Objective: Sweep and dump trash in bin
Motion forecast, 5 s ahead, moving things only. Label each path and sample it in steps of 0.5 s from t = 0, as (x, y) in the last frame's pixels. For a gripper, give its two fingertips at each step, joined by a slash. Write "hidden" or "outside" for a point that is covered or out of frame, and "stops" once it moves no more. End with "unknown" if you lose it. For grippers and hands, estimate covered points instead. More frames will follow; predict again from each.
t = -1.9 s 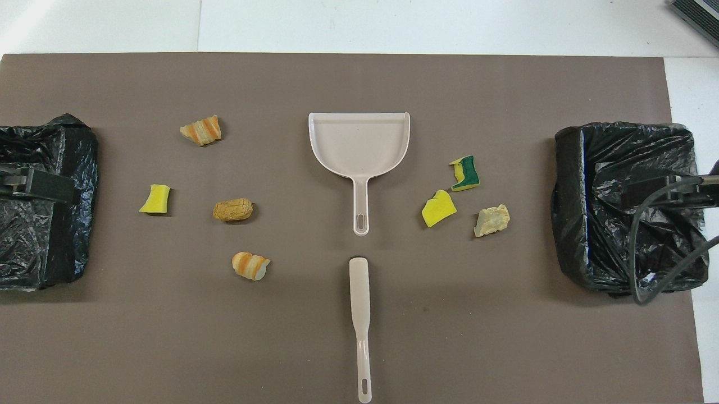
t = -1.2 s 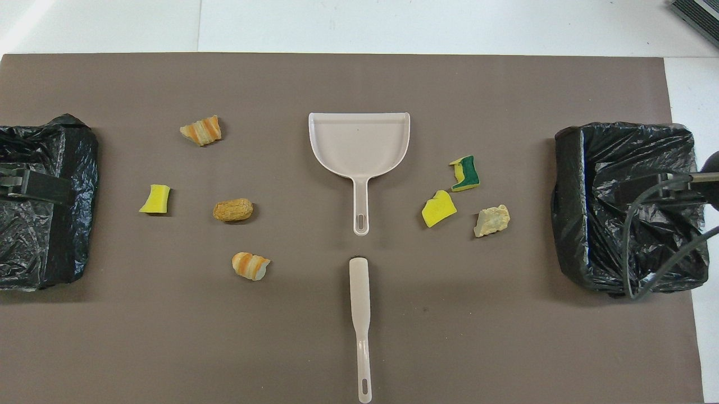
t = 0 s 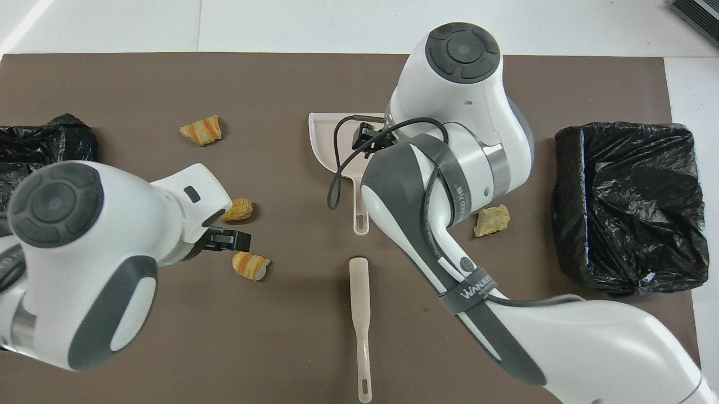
beige dustpan: (359, 151) (359, 151) (358, 151) (359, 147) (380, 128) (434, 109) (438, 142) (404, 179) (359, 203) (341, 227) (335, 241)
beige hand brush: (361, 323) (361, 323) (361, 323) (361, 323) (360, 322) (354, 313) (317, 267) (234, 210) (158, 163) (160, 145) (211, 168)
striped croissant piece: (201, 130) (201, 130) (201, 130) (201, 130) (201, 130) (201, 130) (201, 130) (201, 130) (201, 130) (212, 131) (250, 140)
robot's left gripper: (238, 242)/(186, 237) (317, 295)/(270, 290) (367, 337)/(324, 329) (385, 358)/(345, 352) (373, 355)/(356, 354) (361, 346)/(349, 346) (337, 305)/(325, 306) (255, 239)/(243, 243) (164, 189)/(150, 191) (146, 169)/(134, 166) (214, 199)/(203, 195)
robot's right gripper: (413, 163)/(366, 154) (377, 199)/(336, 197) (376, 206)/(347, 206) (367, 203)/(353, 202) (396, 177)/(381, 177) (496, 158)/(483, 166) (521, 156)/(516, 170) (486, 181)/(485, 195) (423, 206)/(420, 220) (405, 235)/(403, 249) (403, 253)/(399, 266)

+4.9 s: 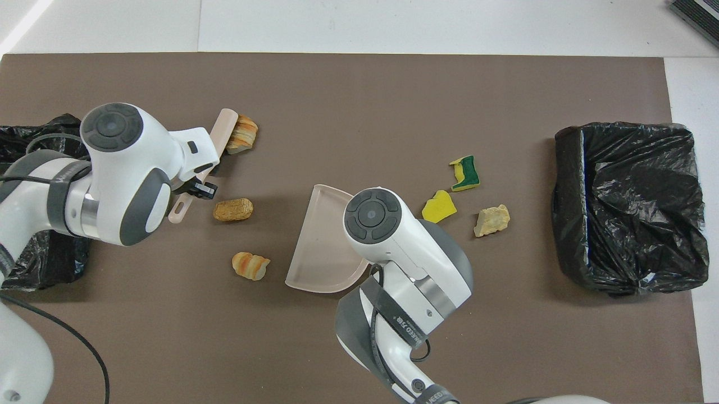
beige hand brush: (206, 163) (231, 186) (153, 178) (116, 209) (186, 226) (267, 245) (294, 241) (253, 194) (245, 176) (252, 194) (289, 229)
striped croissant piece: (242, 135) (282, 159) (284, 160) (284, 160) (284, 160) (284, 160) (284, 160) (284, 160) (284, 160) (290, 177) (327, 221)
brown oval nugget: (233, 210) (233, 210) (233, 210) (233, 210) (262, 221) (302, 242) (329, 263) (333, 266) (333, 266) (334, 259) (338, 262)
yellow sponge piece: hidden hidden (156, 200) (156, 200) (217, 207) (287, 218) (324, 227) (297, 211) (284, 204) (287, 214) (308, 242)
robot's left gripper: (195, 190)/(184, 186) (230, 218)/(219, 213) (147, 209)/(133, 207) (114, 239)/(101, 239) (181, 248)/(169, 249) (275, 273)/(263, 273) (311, 279)/(299, 279) (256, 218)/(244, 219) (243, 204)/(232, 203) (239, 225)/(230, 220) (284, 265)/(274, 260)

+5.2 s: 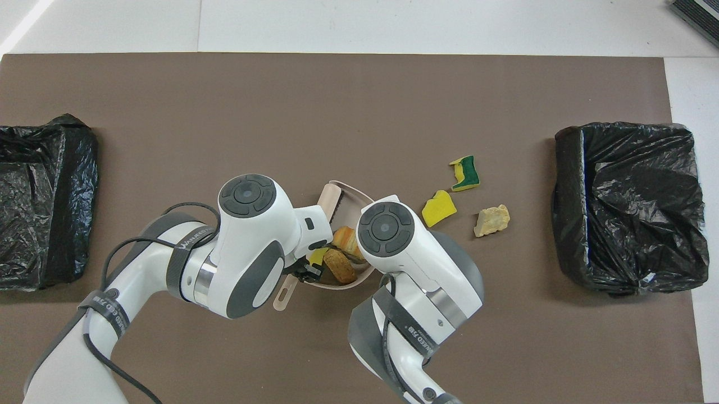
beige dustpan: (340, 239) (340, 247) (336, 258) (336, 258) (336, 258) (337, 257) (338, 250) (371, 221) (499, 179) (634, 189) (674, 198)
beige hand brush: (309, 244) (269, 226) (240, 257) (241, 288) (279, 292) (307, 273) (285, 256) (237, 246) (247, 262) (300, 302) (313, 314)
striped croissant piece: (346, 241) (348, 248) (342, 257) (342, 257) (345, 254) (349, 246) (352, 240) (388, 216) (516, 183) (652, 194) (679, 200)
small striped bread roll: hidden (250, 266) hidden (261, 265) (297, 253) (326, 237) (328, 225) (363, 193) (490, 150) (622, 160) (643, 171)
brown oval nugget: (339, 266) (339, 275) (337, 286) (337, 286) (342, 281) (345, 273) (340, 266) (368, 238) (491, 201) (627, 213) (652, 222)
yellow sponge piece: (319, 255) (314, 274) (312, 288) (312, 288) (321, 284) (327, 274) (319, 256) (346, 221) (471, 178) (606, 191) (632, 202)
robot's left gripper: (301, 275)/(291, 270) (280, 259)/(267, 260) (261, 285)/(249, 293) (235, 329)/(223, 334) (285, 322)/(273, 323) (326, 308)/(315, 309) (296, 285)/(284, 287) (250, 281)/(237, 284) (256, 293)/(243, 295) (318, 336)/(306, 338) (324, 351)/(312, 353)
robot's right gripper: (412, 258)/(407, 271) (410, 255)/(408, 269) (405, 252)/(404, 266) (404, 254)/(404, 268) (404, 254)/(404, 268) (406, 254)/(405, 268) (407, 253)/(405, 267) (442, 235)/(438, 250) (582, 209)/(576, 224) outside outside

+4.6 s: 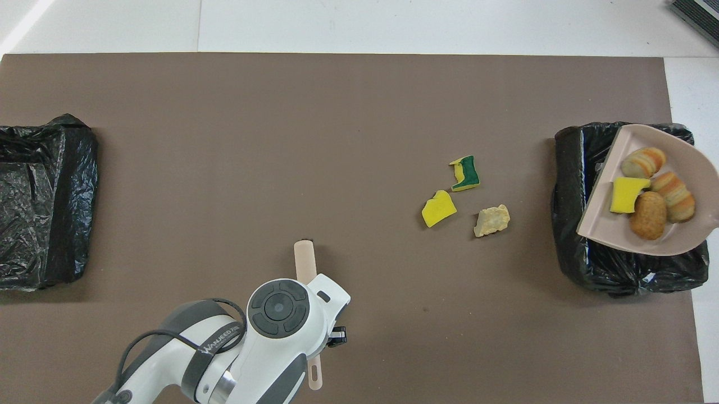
beige dustpan: (656, 192) (677, 200) (699, 207) (715, 214) (718, 218) (717, 217) (707, 216) (560, 169) (439, 143) (357, 139) (318, 157)
beige hand brush: (309, 309) (313, 315) (318, 321) stops
striped croissant piece: (674, 196) (680, 201) (686, 205) (690, 210) (685, 217) (682, 226) hidden hidden (674, 241) stops
small striped bread roll: (644, 163) (643, 173) (642, 182) (640, 191) (636, 197) (636, 198) (636, 199) hidden hidden (636, 199) (636, 199)
brown oval nugget: (649, 215) (653, 224) (656, 232) (657, 242) (653, 257) (653, 259) (653, 259) hidden hidden (653, 259) (653, 259)
yellow sponge piece: (628, 194) (633, 203) (639, 212) (643, 220) (646, 226) (648, 228) (653, 228) (653, 228) hidden (653, 228) (653, 228)
robot's left gripper: (320, 342)/(307, 343) (324, 352)/(312, 354) (330, 344)/(302, 349) (278, 277)/(232, 286) (174, 229)/(123, 238) (86, 188)/(24, 198) (71, 189)/(7, 197) (62, 188)/outside (69, 191)/(5, 193) (72, 191)/(8, 192) (74, 193)/(11, 194)
robot's right gripper: outside outside outside outside outside outside outside (658, 204)/(647, 221) (474, 212)/(457, 217) (363, 201)/(347, 201) (328, 216)/(313, 217)

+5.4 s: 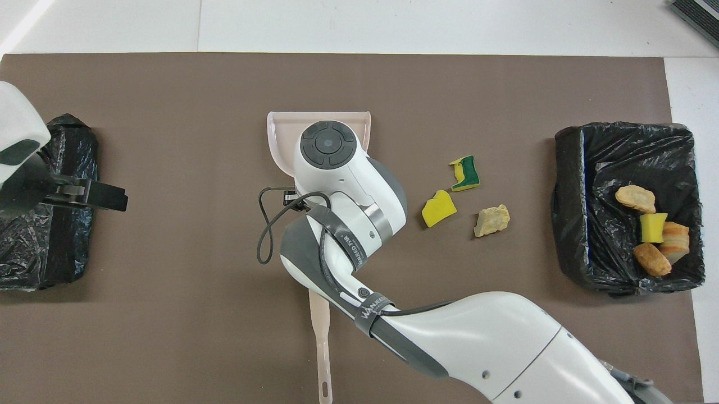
beige dustpan: (319, 151) (317, 154) (317, 154) (317, 154) (317, 154) (317, 154) (317, 154) (324, 153) (327, 143) (315, 143) (307, 174)
beige hand brush: (321, 325) (321, 325) (321, 325) (321, 325) (321, 325) (319, 324) (325, 323) (368, 314) (435, 284) (500, 248) (511, 234)
robot's left gripper: (120, 202)/(58, 196) (142, 185)/(81, 177) (177, 143)/(122, 136) (269, 144)/(222, 136) (321, 185)/(279, 178) (333, 214)/(293, 209) (333, 215)/(301, 212) (331, 213)/(307, 211) (323, 205)/(308, 204) (291, 193)/(277, 186) (249, 213)/(240, 201)
robot's right gripper: (326, 210)/(312, 210) (340, 213)/(298, 214) (349, 278)/(301, 282) (349, 364)/(303, 373) (349, 367)/(306, 374) (334, 365)/(318, 367) (331, 360)/(319, 362) (368, 358)/(355, 359) (442, 326)/(428, 325) (533, 279)/(520, 280) (527, 266)/(515, 268)

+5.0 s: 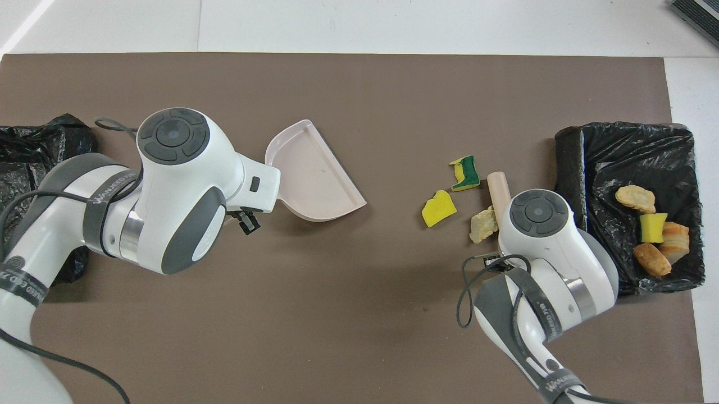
beige dustpan: (307, 177) (313, 209) (337, 221) (342, 221) (342, 221) (342, 221) (340, 218) (339, 215) (348, 225) (359, 239) (359, 240)
beige hand brush: (508, 235) (442, 228) (397, 236) (384, 224) (457, 186) (449, 182) (423, 200) (425, 215) (457, 236) (464, 266) (409, 272)
yellow sponge piece: (438, 209) (415, 203) (360, 208) (348, 209) (348, 209) (347, 210) (334, 213) (325, 215) (333, 222) (344, 233) (344, 232)
green and yellow sponge piece: (465, 173) (425, 161) (413, 157) (413, 157) (413, 157) (409, 162) (381, 184) (356, 198) (359, 209) (370, 221) (368, 218)
pale crumpled chunk: (484, 224) (434, 239) hidden hidden (434, 239) hidden hidden hidden hidden (418, 244) (365, 261)
robot's left gripper: (246, 214)/(238, 202) (242, 226)/(239, 211) (265, 241)/(263, 226) (271, 243)/(268, 228) (270, 243)/(268, 229) (270, 245)/(267, 230) (270, 247)/(266, 233) (271, 247)/(266, 233) (274, 248)/(271, 234) (287, 261)/(285, 246) (285, 264)/(282, 249)
robot's right gripper: (523, 266)/(511, 268) (451, 262)/(440, 262) (401, 273)/(390, 272) (385, 263)/(374, 262) (480, 217)/(469, 222) (485, 185)/(476, 192) (447, 229)/(438, 236) (421, 250)/(410, 255) (492, 266)/(479, 267) (483, 303)/(471, 304) (416, 313)/(405, 314)

